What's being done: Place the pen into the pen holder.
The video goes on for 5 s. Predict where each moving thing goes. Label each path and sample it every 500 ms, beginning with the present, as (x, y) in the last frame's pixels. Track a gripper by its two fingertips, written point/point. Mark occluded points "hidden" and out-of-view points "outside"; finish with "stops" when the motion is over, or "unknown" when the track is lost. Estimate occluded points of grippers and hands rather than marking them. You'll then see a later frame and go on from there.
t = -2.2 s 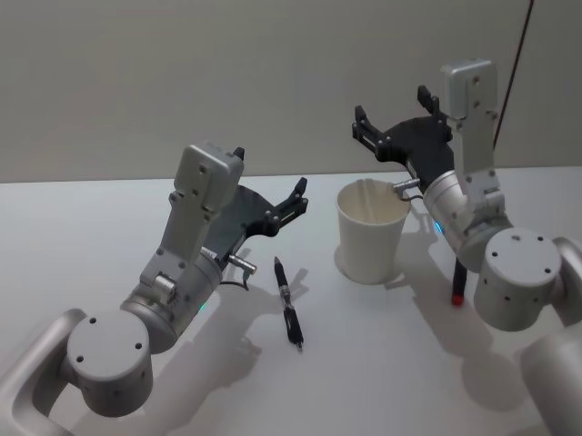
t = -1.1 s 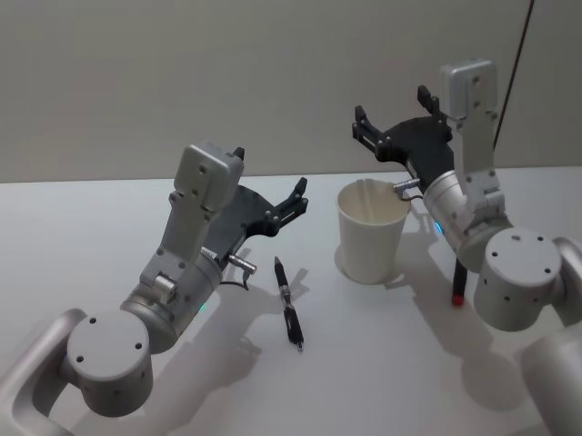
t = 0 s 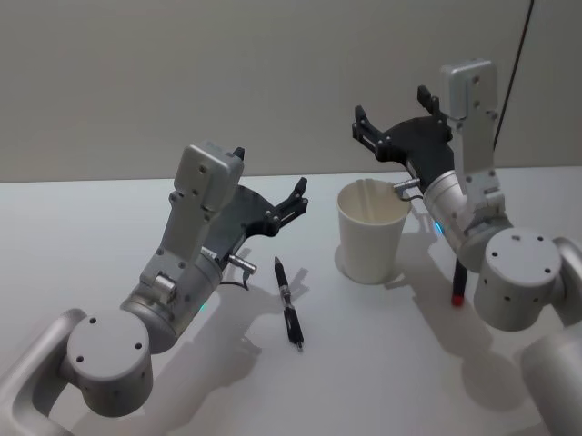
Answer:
robot's right gripper: (358, 108)/(418, 88) (358, 108)/(418, 88) (359, 109)/(419, 89) (389, 133)/(449, 115) (422, 166)/(483, 148) (444, 195)/(506, 176) (448, 202)/(509, 182) (447, 202)/(509, 182) (441, 199)/(502, 180) (455, 167)/(516, 156) (467, 177)/(526, 173)

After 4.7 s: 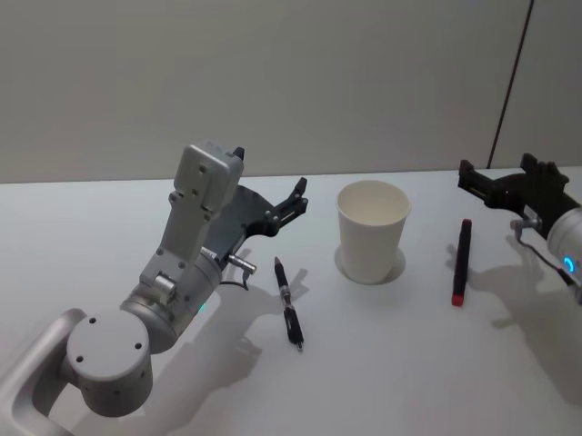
robot's right gripper: (463, 164)/(523, 157) (466, 188)/(523, 185) (453, 214)/(508, 211) (439, 229)/(492, 225) (433, 235)/(486, 231) (433, 237)/(483, 233) (435, 237)/(479, 234) (436, 237)/(475, 234) (439, 238)/(472, 235) (441, 238)/(470, 235) (444, 238)/(467, 236)

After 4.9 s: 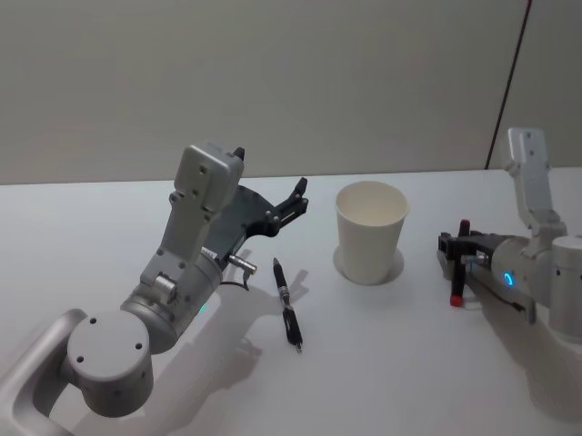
black marker with red ends: (462, 263) (460, 263) (466, 263) (469, 263) (470, 260) (476, 233) (482, 187) (475, 124) (427, 95) (380, 66) (376, 99)
robot's right gripper: (443, 238)/(468, 236) (446, 238)/(466, 236) (449, 237)/(463, 236) (451, 237)/(462, 237) (451, 236)/(462, 236) (458, 207)/(469, 206) (469, 155)/(480, 154) (463, 86)/(475, 85) (406, 14)/(419, 12) (362, 29)/(375, 25) (359, 65)/(372, 60)

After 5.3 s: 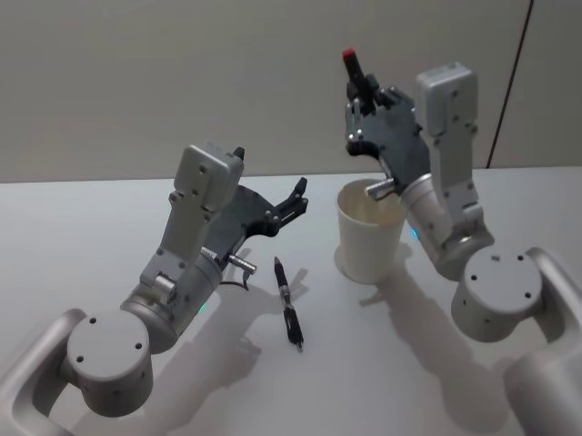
black marker with red ends: (374, 118) (366, 145) (365, 159) (366, 179) (367, 200) (371, 216) (384, 223) (389, 227) stops
robot's right gripper: (351, 86)/(363, 81) (343, 113)/(355, 108) (344, 129)/(355, 124) (350, 140)/(361, 135) (356, 144)/(367, 139) (345, 148)/(379, 134) (333, 154)/(393, 130) (344, 120)/(407, 96) (400, 63)/(471, 38) (438, 66)/(510, 40) (450, 67)/(523, 41)

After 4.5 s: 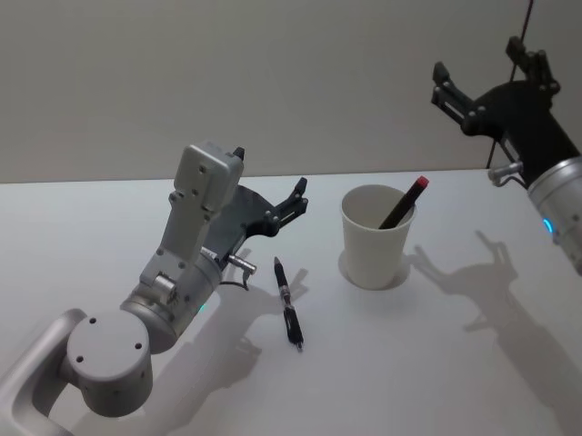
robot's right gripper: (438, 66)/(510, 40) (450, 67)/(523, 41) (454, 67)/(526, 40) (455, 67)/(527, 41) (455, 67)/(528, 41) (455, 67)/(528, 41) (455, 67)/(528, 41) (455, 68)/(528, 42) (450, 133)/(517, 110) (447, 201)/(509, 181) (447, 202)/(509, 182)

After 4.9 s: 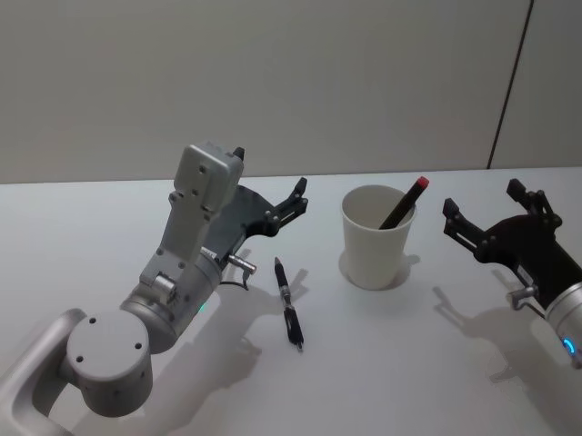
robot's left gripper: (241, 153)/(300, 183) (244, 165)/(301, 193) (247, 204)/(303, 224) (250, 243)/(305, 258) (253, 255)/(306, 273) (257, 261)/(309, 281) (256, 265)/(307, 284) (254, 267)/(306, 287) (260, 269)/(303, 287) (262, 271)/(300, 286) (264, 272)/(298, 285)

